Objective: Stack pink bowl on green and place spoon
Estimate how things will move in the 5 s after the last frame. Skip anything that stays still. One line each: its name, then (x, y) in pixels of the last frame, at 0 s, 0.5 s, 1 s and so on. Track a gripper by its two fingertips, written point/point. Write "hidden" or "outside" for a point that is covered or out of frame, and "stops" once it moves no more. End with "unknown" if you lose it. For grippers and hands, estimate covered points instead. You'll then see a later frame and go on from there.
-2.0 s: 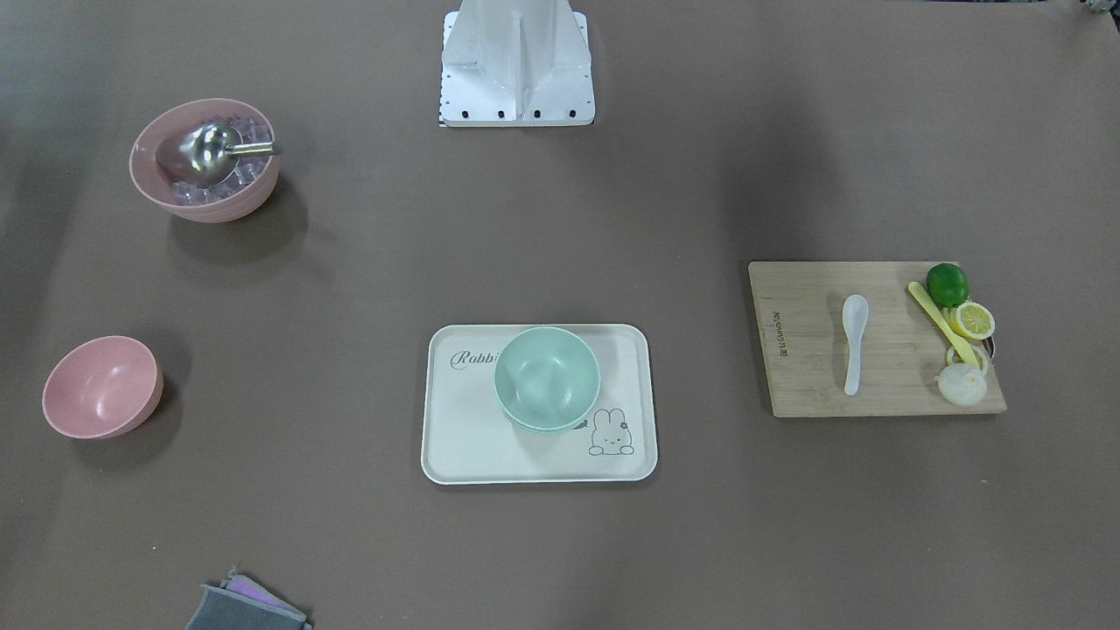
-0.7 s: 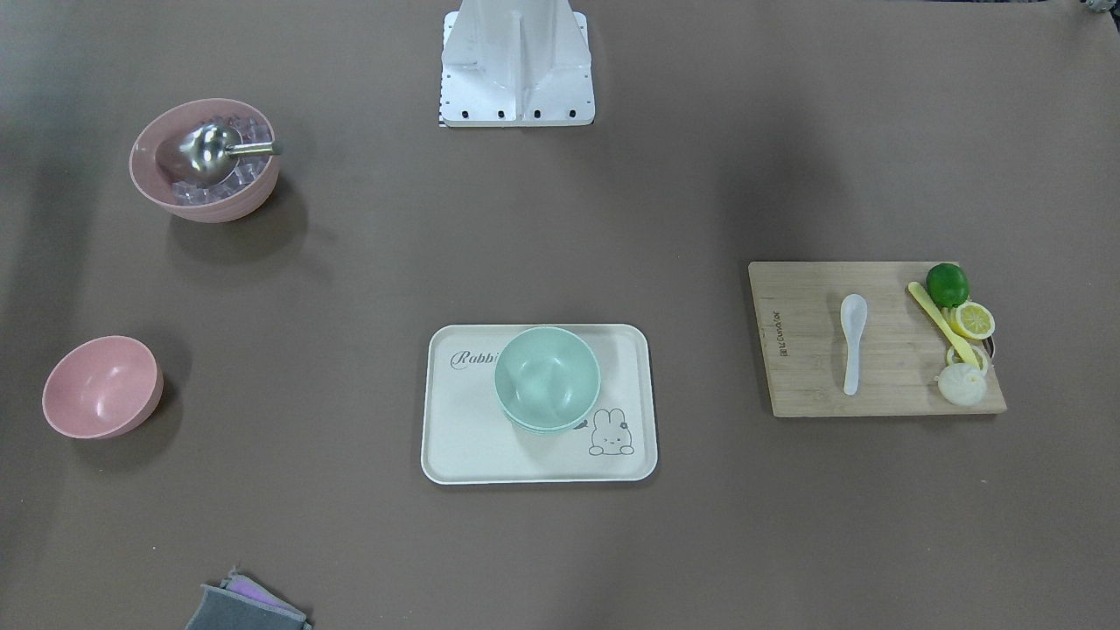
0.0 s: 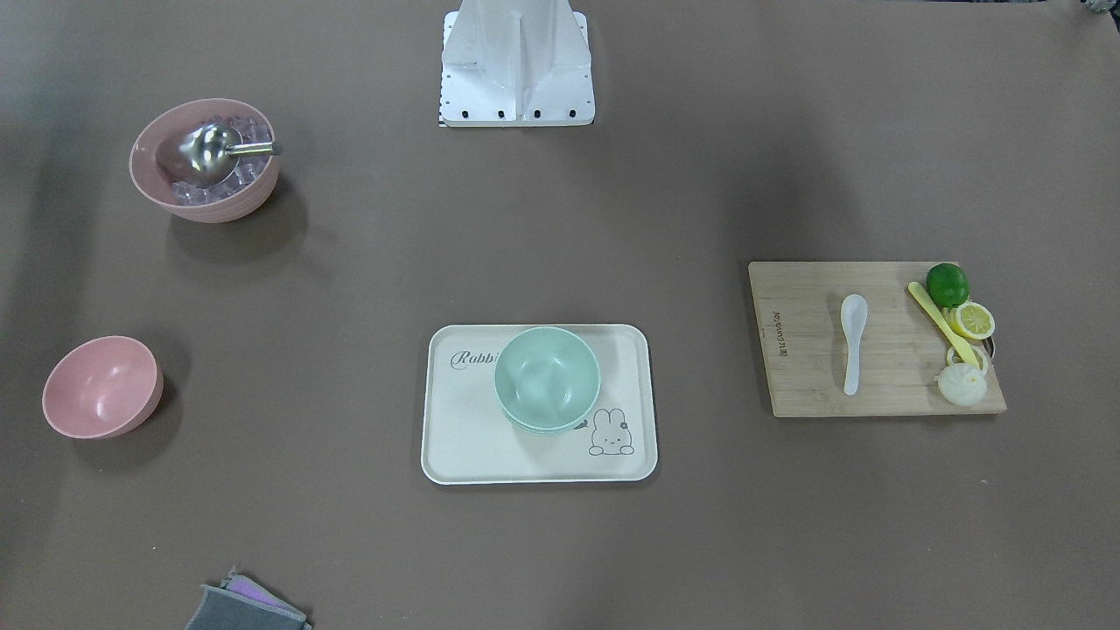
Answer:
small pink bowl: (103, 387) (103, 387) (103, 387) (103, 387) (103, 387) (103, 387) (109, 388) (147, 396) (186, 404) (325, 404) (447, 384)
robot's right gripper: outside outside outside (2, 280)/outside (54, 351)/outside (83, 374)/(39, 378) (86, 376)/(50, 379) (81, 380)/(79, 380) (128, 414)/(125, 415) (257, 423)/(254, 423) (426, 382)/(423, 382)

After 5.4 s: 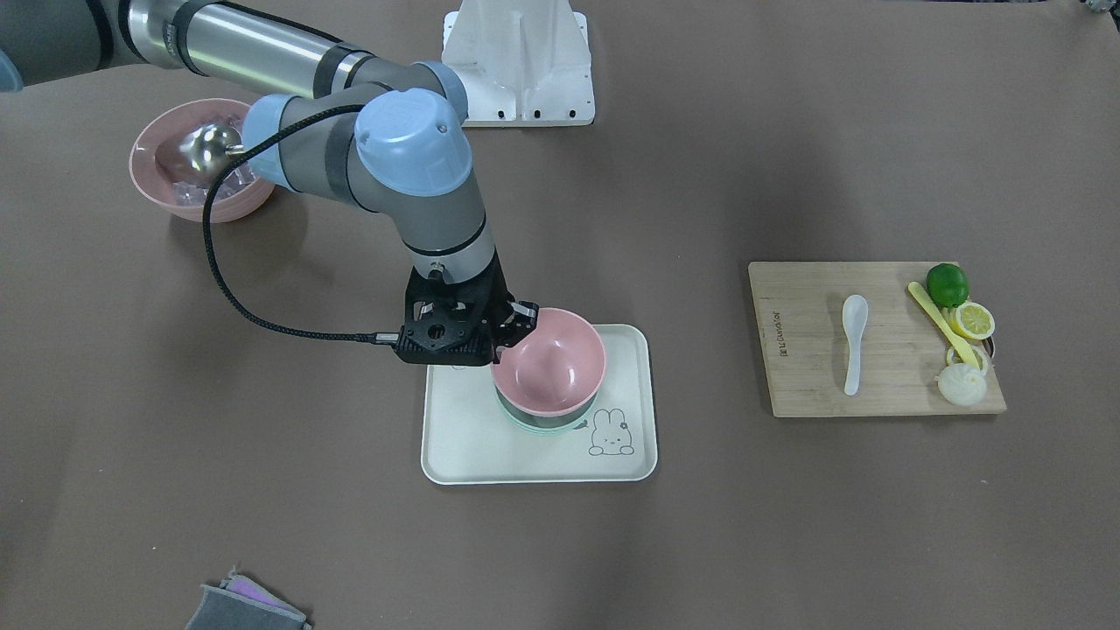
robot's left gripper: outside outside outside outside outside outside outside/(1104, 247) (1046, 305)/(979, 292) (933, 343)/(871, 337) (895, 372)/(838, 364) (872, 374)/(845, 368)
robot's right gripper: (498, 364)/(495, 364) (504, 374)/(501, 374) (508, 368)/(505, 368) (505, 372)/(502, 372) (502, 375)/(499, 374) (512, 381)/(483, 379) (467, 403)/(396, 404) (322, 425)/(242, 435) (119, 416)/(26, 431) outside outside

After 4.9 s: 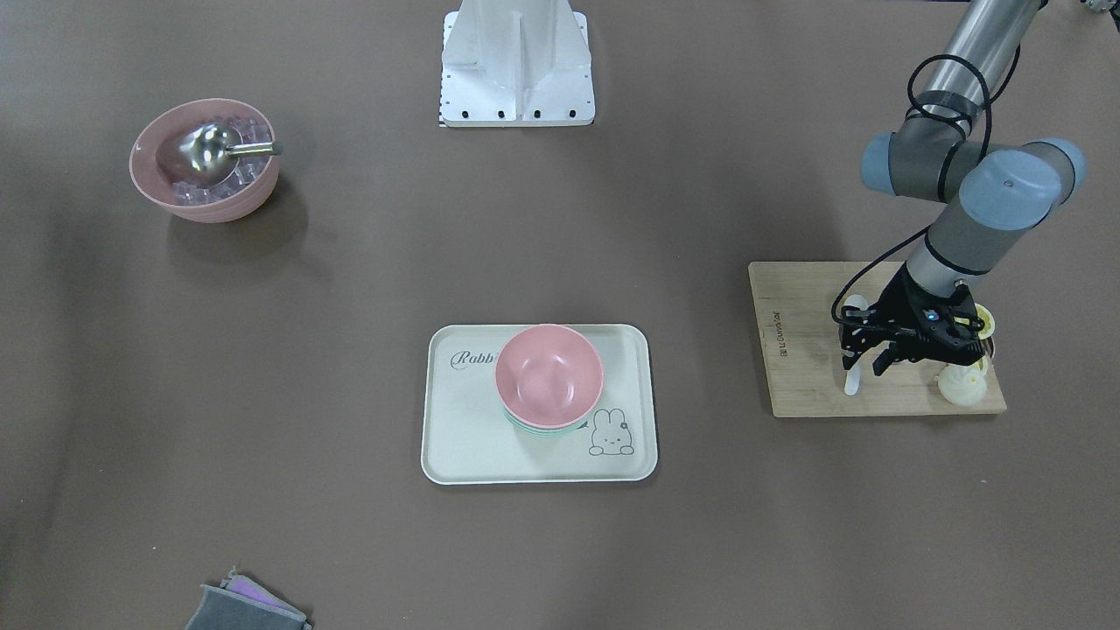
white spoon: (854, 341) (853, 341) (853, 341) (843, 340) (795, 340) (702, 347) (618, 356) (536, 364) (537, 372) (538, 380) (542, 388)
robot's left gripper: (877, 374)/(841, 367) (863, 371)/(844, 367) (856, 369)/(841, 366) (848, 367)/(837, 364) (795, 373)/(783, 371) (658, 377)/(646, 376) (558, 386)/(545, 385) (536, 385)/(523, 384) (532, 385)/(520, 384) (541, 397)/(527, 397) (553, 409)/(540, 409)

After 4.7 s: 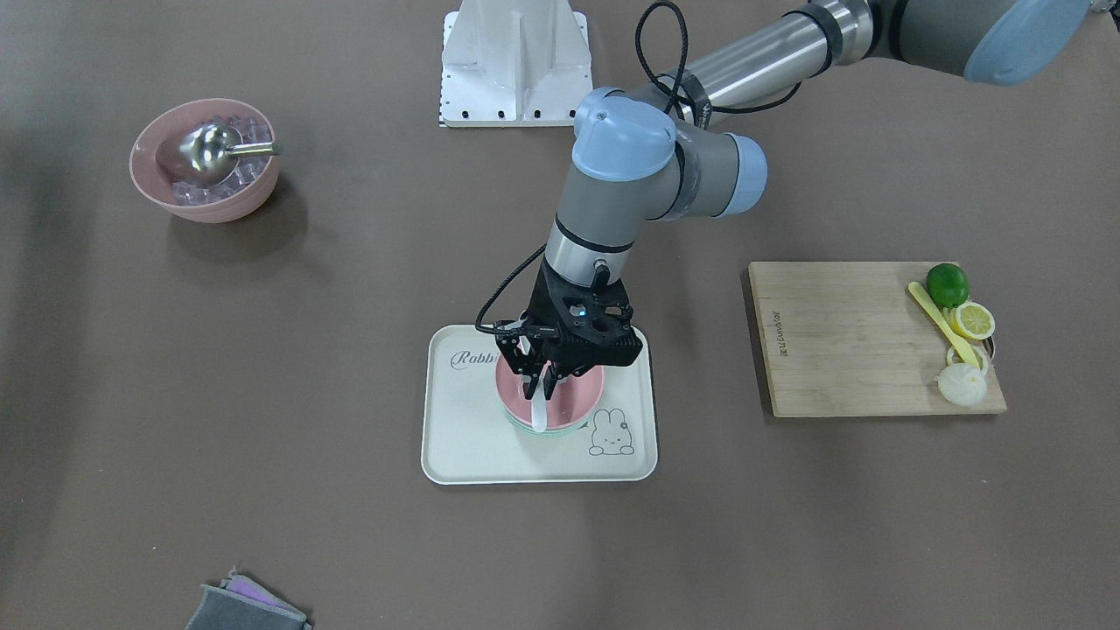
white spoon: (539, 383) (544, 392) (549, 400) stops
robot's left gripper: (549, 405)/(535, 404) (554, 415)/(541, 415) (569, 413)/(521, 411) (636, 404)/(562, 397) (890, 399)/(808, 380) outside/(1061, 324) outside outside outside outside outside

